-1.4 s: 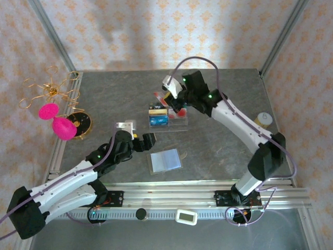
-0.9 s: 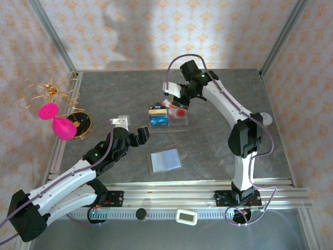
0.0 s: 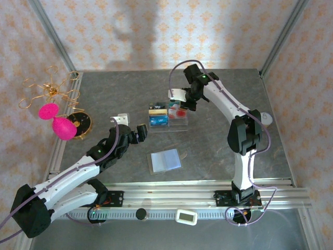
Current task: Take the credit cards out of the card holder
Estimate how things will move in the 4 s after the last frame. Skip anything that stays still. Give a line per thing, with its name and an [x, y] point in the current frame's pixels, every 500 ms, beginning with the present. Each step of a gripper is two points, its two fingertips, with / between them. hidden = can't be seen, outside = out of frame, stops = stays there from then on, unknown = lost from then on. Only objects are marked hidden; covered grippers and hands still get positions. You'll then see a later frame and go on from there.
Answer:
robot's left gripper: [123, 126]/[142, 125] [123, 126]/[142, 124] [123, 125]/[142, 124] [127, 120]/[144, 118] [112, 105]/[130, 99] [92, 119]/[111, 114] [90, 121]/[108, 115] stops
robot's right gripper: [181, 107]/[181, 107] [181, 110]/[181, 110] [179, 112]/[179, 108] [171, 107]/[173, 98] [179, 96]/[195, 92] [196, 90]/[212, 93] [219, 97]/[238, 104] [233, 117]/[251, 125] [232, 114]/[249, 121]

